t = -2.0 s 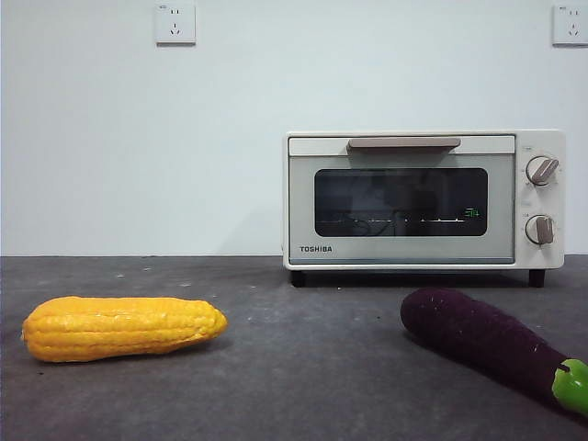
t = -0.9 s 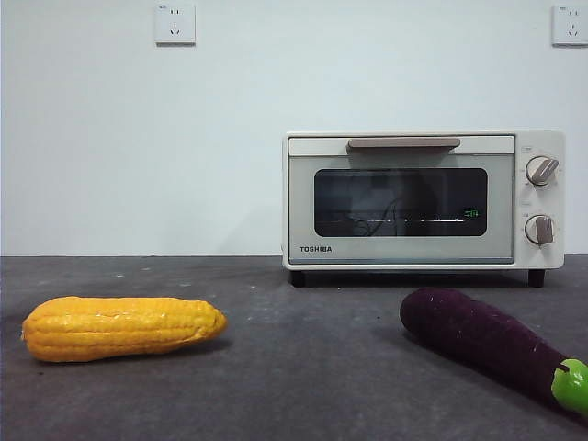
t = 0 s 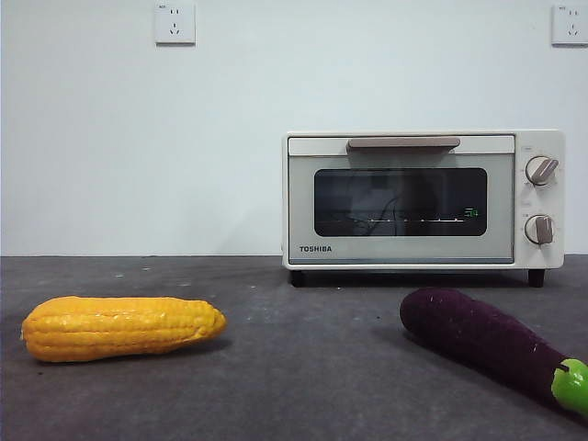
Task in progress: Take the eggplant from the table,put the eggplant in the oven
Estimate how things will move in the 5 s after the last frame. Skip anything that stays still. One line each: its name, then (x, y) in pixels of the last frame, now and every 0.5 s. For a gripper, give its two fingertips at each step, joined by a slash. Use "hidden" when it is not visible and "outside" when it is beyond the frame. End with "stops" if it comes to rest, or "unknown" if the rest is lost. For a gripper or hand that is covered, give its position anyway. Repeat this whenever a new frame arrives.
left gripper: outside outside outside outside (348, 55)/(345, 53) (364, 103)/(361, 101) (373, 130)/(370, 128) (409, 143)/(406, 141) (421, 131)/(418, 129) (403, 136)/(399, 135) (425, 141)/(421, 139)

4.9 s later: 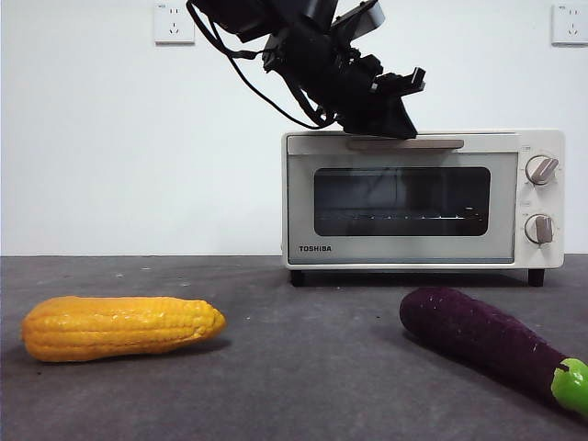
oven door with glass window: (402, 198) (414, 212) (431, 271) stops
left gripper: (415, 137)/(412, 135) (492, 170)/(488, 168) (516, 195)/(513, 193) (416, 60)/(412, 57) outside outside (101, 17)/(98, 14) (105, 15)/(102, 11) (110, 11)/(108, 8) stops
right gripper: outside outside outside outside outside outside outside (484, 216)/(579, 207) (497, 321)/(586, 306) (537, 394)/(586, 370) (544, 406)/(586, 385)

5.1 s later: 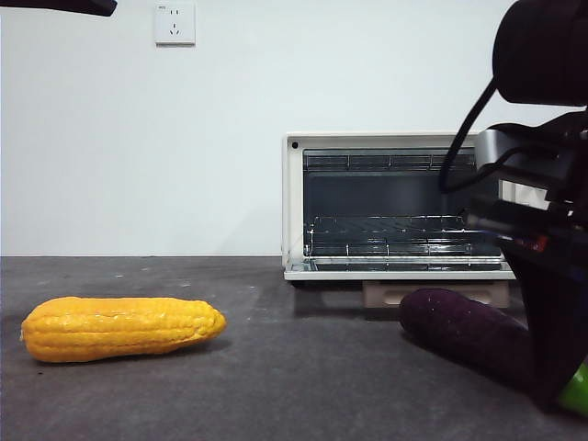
purple eggplant: (494, 345) (479, 304) (442, 147) (421, 169) (433, 191) (430, 184) (434, 210) stops
left gripper: (115, 9)/(112, 6) (116, 9)/(113, 5) (122, 7)/(119, 3) (128, 3)/(126, 1) (132, 3)/(129, 0) (134, 3)/(131, 1) (134, 6)/(131, 3) (134, 6)/(131, 3) (134, 6)/(131, 3) (138, 11)/(135, 7) (140, 11)/(137, 7)
right gripper: (544, 407)/(586, 386) (548, 370)/(578, 353) (476, 177)/(522, 172) (437, 188)/(469, 190) (442, 210)/(466, 212) (428, 194)/(453, 203) (424, 185)/(455, 199) (429, 168)/(467, 186) (457, 68)/(502, 92) outside outside

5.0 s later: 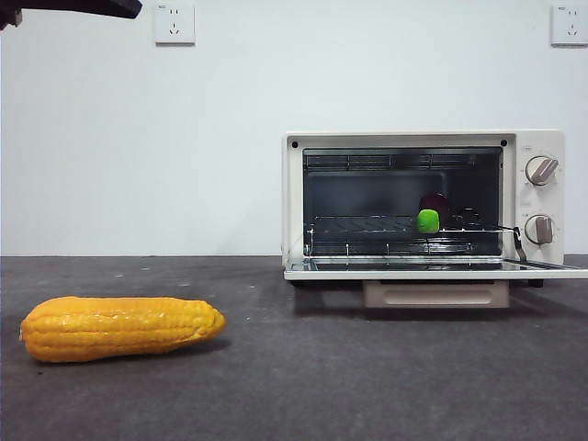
purple eggplant: (434, 210) (434, 210) (434, 210) (434, 210) (434, 210) (432, 208) (436, 210) (444, 213) (444, 213) (442, 205) (426, 195)
oven door with glass window: (432, 273) (432, 273) (432, 273) (432, 273) (432, 273) (432, 265) (432, 272) (432, 273) (432, 273) (429, 247) (408, 202)
left gripper: (140, 11)/(137, 7) (184, 115)/(181, 112) (237, 240)/(235, 236) (275, 275)/(272, 272) (285, 289)/(282, 286) (298, 282)/(295, 279) (291, 230)/(288, 228) (271, 271)/(269, 268) (294, 294)/(291, 291) (304, 267)/(300, 264) (311, 193)/(308, 191)

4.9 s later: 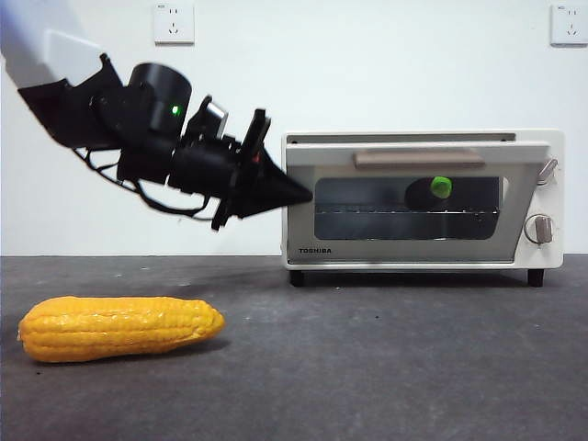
purple eggplant: (427, 194) (417, 206) stops
left gripper: (311, 198)/(309, 195) (308, 163)/(306, 161) (291, 63)/(288, 60) outside outside outside outside outside outside outside outside

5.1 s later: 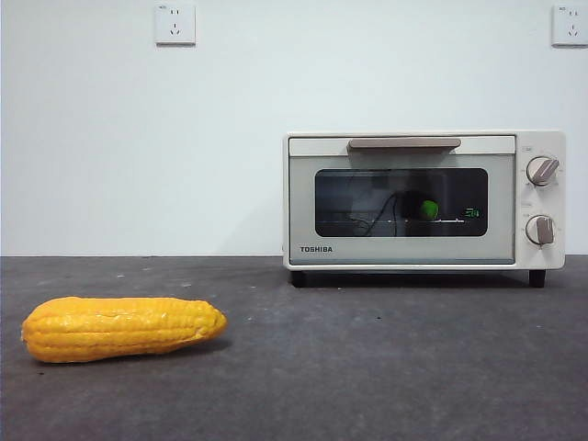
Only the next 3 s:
right gripper: outside (563, 61)/(570, 64) (514, 67)/(521, 71) outside outside outside outside

